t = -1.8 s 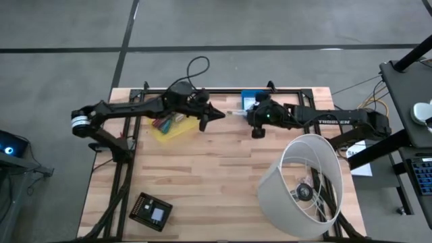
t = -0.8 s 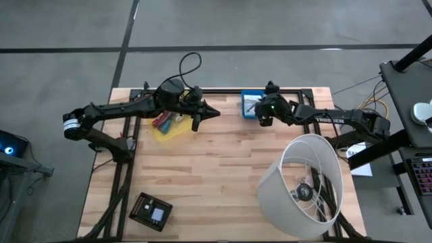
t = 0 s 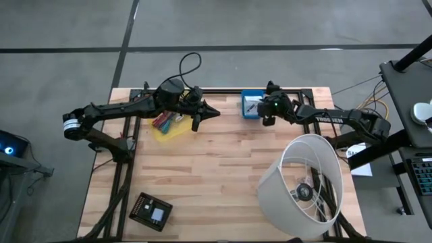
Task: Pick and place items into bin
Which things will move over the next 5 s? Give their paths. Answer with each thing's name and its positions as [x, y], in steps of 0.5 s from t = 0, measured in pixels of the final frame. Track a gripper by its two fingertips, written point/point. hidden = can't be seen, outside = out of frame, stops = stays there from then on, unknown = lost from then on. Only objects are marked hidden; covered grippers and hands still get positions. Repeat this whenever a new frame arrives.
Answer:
robot's left gripper: [219, 113]/[219, 113] [219, 113]/[219, 113] [219, 113]/[219, 113] [219, 112]/[219, 112] [219, 107]/[219, 107] [204, 102]/[204, 102] [190, 108]/[190, 108] [191, 112]/[191, 112] [195, 125]/[195, 125] [184, 133]/[184, 133] [174, 136]/[174, 136]
robot's right gripper: [259, 102]/[260, 100] [259, 106]/[260, 103] [261, 110]/[262, 103] [249, 112]/[250, 105] [244, 104]/[245, 99] [257, 102]/[257, 101] [269, 117]/[269, 117] [278, 130]/[278, 130] [276, 137]/[276, 137] stops

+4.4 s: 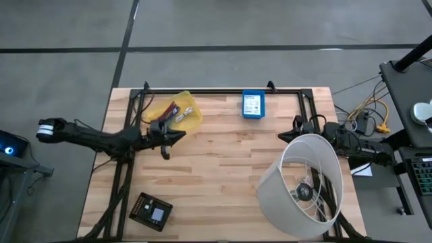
robot's left gripper: [187, 133]/[187, 133] [176, 136]/[176, 136] [171, 138]/[171, 138] [170, 140]/[170, 140] [172, 142]/[172, 142] [173, 144]/[173, 144] [174, 144]/[174, 144] stops

